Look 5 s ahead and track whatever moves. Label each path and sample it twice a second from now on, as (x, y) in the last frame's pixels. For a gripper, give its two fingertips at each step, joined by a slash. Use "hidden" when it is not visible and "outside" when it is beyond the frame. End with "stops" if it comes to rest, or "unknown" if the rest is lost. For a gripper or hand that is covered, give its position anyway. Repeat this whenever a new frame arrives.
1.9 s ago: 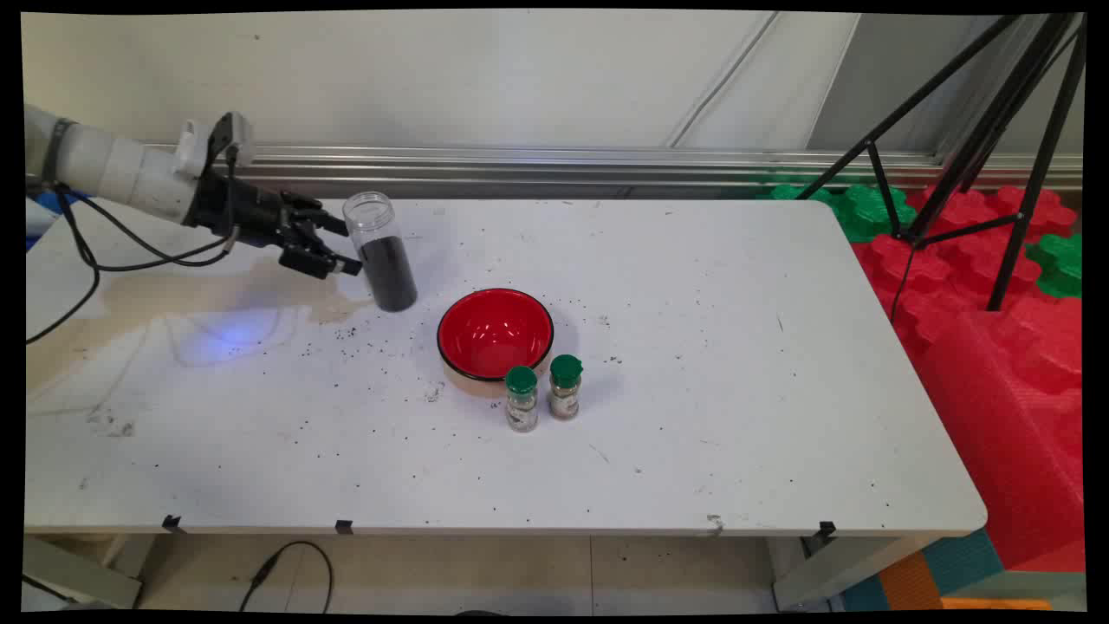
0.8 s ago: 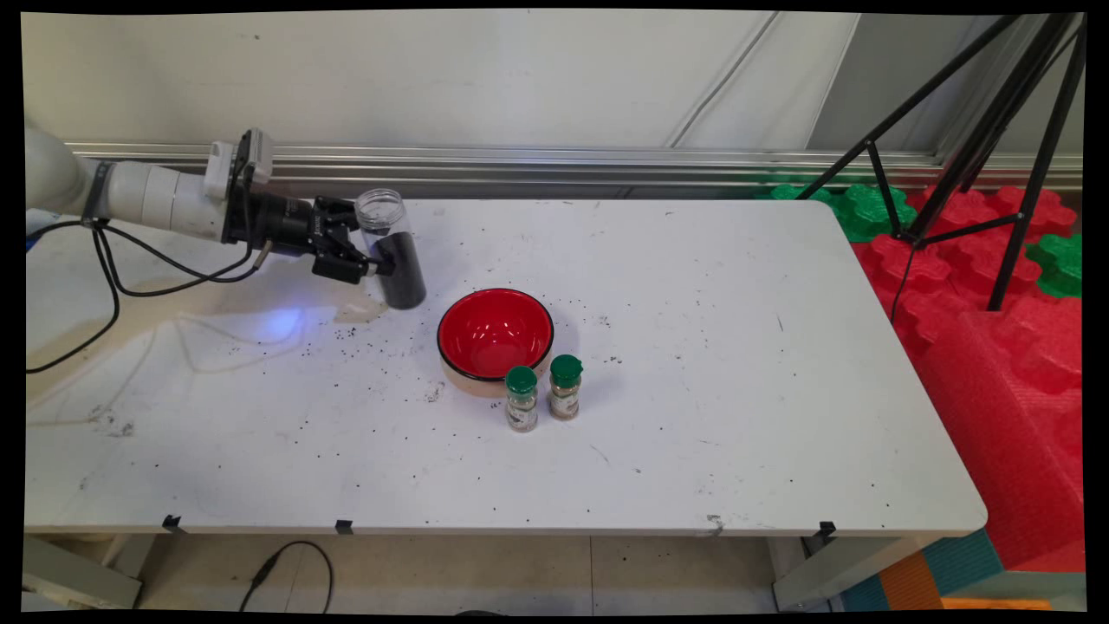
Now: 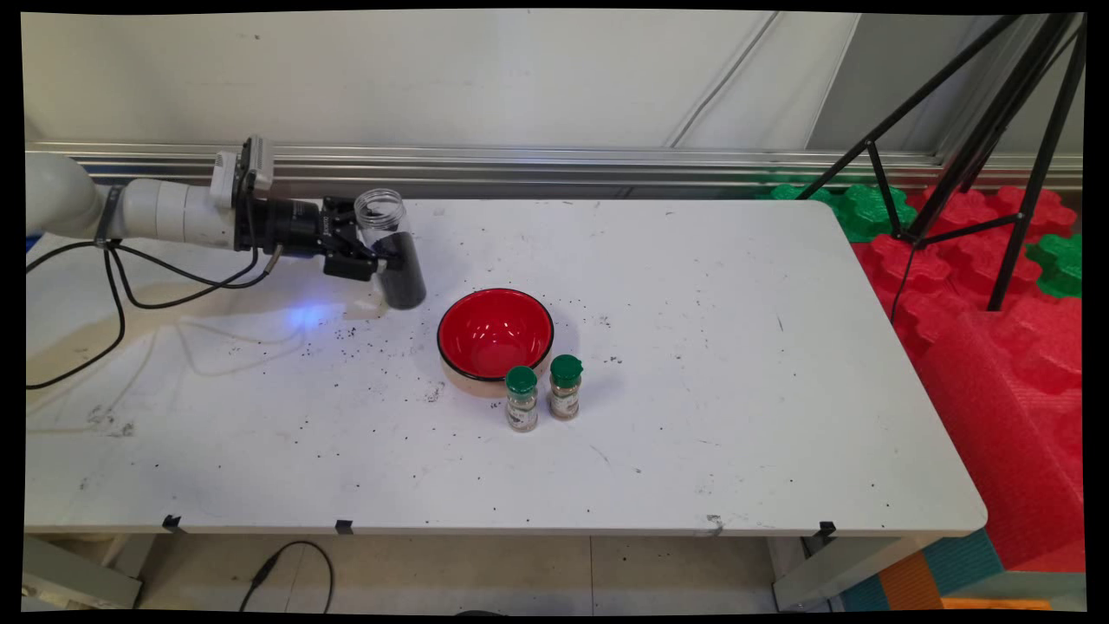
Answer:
clear jar of black seeds: (392, 250) (392, 250) (395, 247) (395, 243) (403, 226) (414, 207) (427, 198) (441, 198) (450, 207) (455, 214) (457, 222)
black two-finger gripper: (400, 263)/(392, 224) (404, 262)/(395, 222) (413, 259)/(403, 229) (416, 253)/(404, 227) (423, 235)/(411, 210) (435, 216)/(422, 192) (448, 209)/(437, 183) (462, 212)/(451, 180) (471, 225)/(462, 187) (477, 237)/(471, 194) (479, 248)/(477, 204)

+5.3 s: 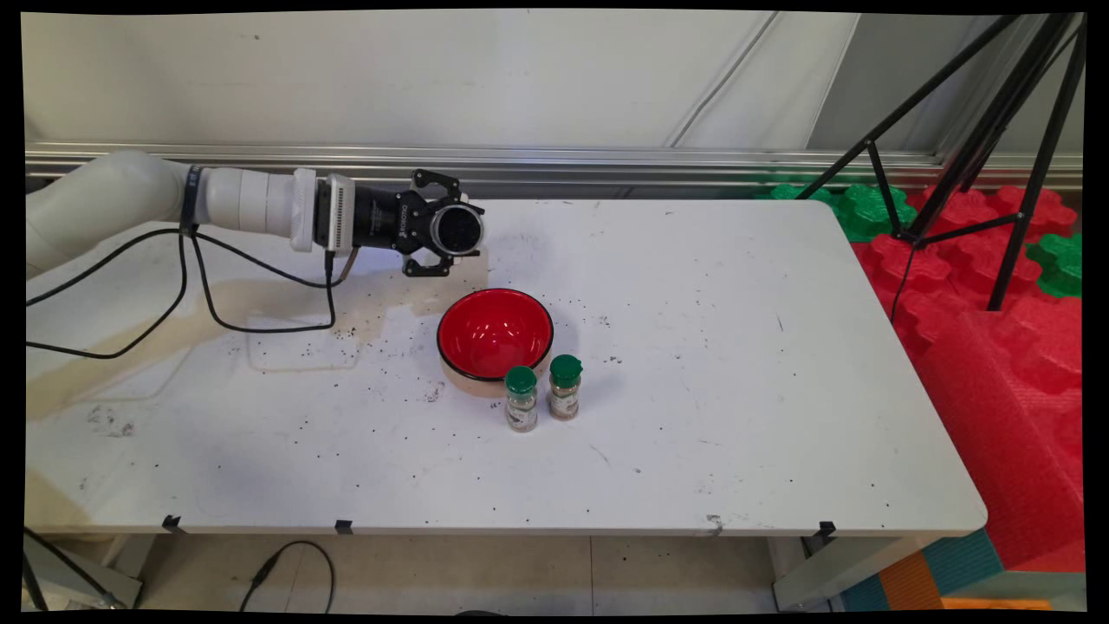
clear jar of black seeds: (457, 227) (463, 234) (469, 237) (475, 238) (482, 239) (485, 235) (488, 232) (492, 227) stops
black two-finger gripper: (480, 253)/(482, 210) (481, 258)/(487, 218) (487, 259)/(493, 222) (494, 258)/(499, 226) (501, 257)/(506, 229) (505, 251)/(510, 229) (508, 243)/(514, 227) (513, 234)/(518, 224) stops

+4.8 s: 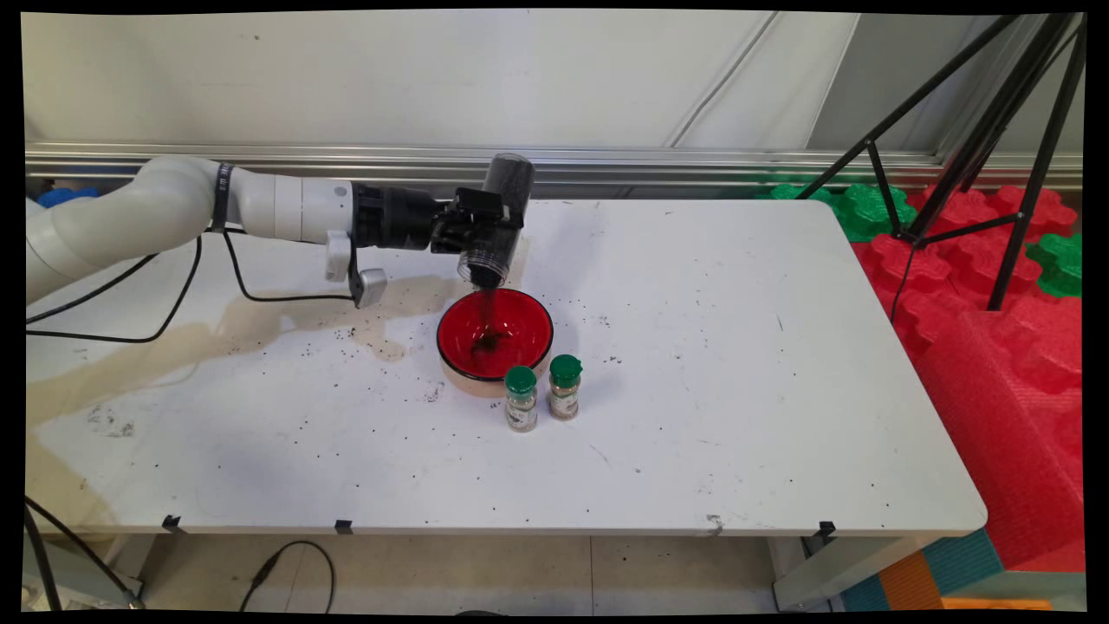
clear jar of black seeds: (496, 222) (496, 221) (496, 220) (496, 220) (495, 221) (493, 224) (491, 225) (486, 225) (483, 220) (478, 208) (477, 187)
black two-finger gripper: (516, 227)/(522, 222) (516, 226)/(522, 222) (516, 225)/(522, 222) (516, 225)/(522, 222) (515, 227)/(521, 222) (514, 231)/(519, 222) (511, 236)/(516, 222) (507, 241)/(514, 218) (502, 242)/(509, 208) (501, 233)/(505, 191) (501, 211)/(498, 168)

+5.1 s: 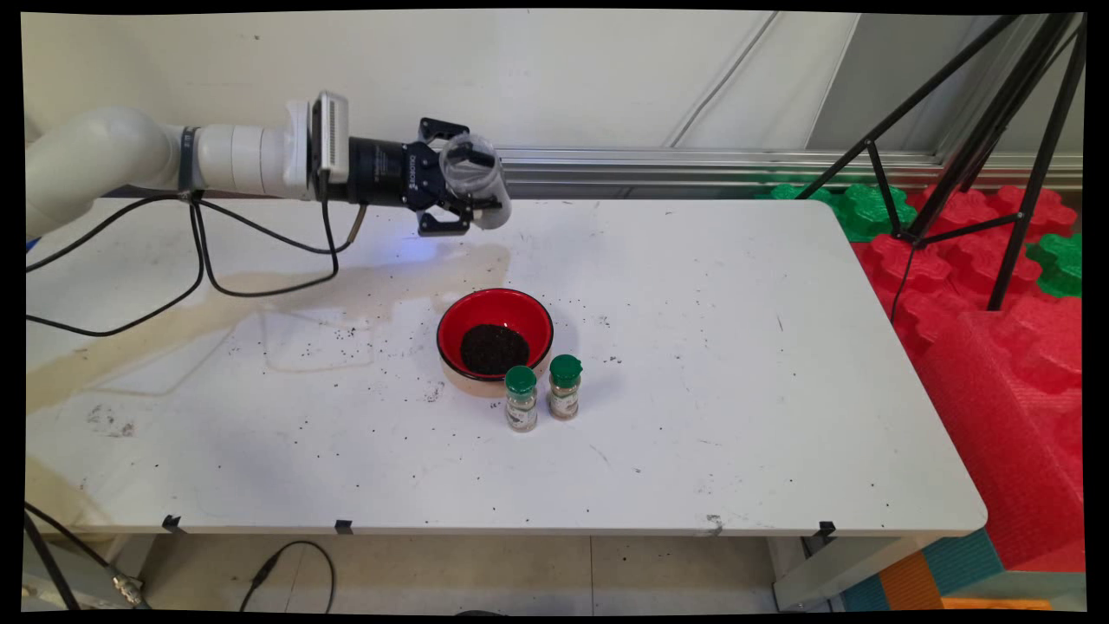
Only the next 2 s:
clear jar of black seeds: (477, 180) (477, 164) (480, 171) (486, 187) (488, 204)
black two-finger gripper: (501, 203)/(496, 161) (501, 180)/(491, 150) (505, 180)/(493, 155) (510, 194)/(498, 172) (512, 209)/(500, 185)

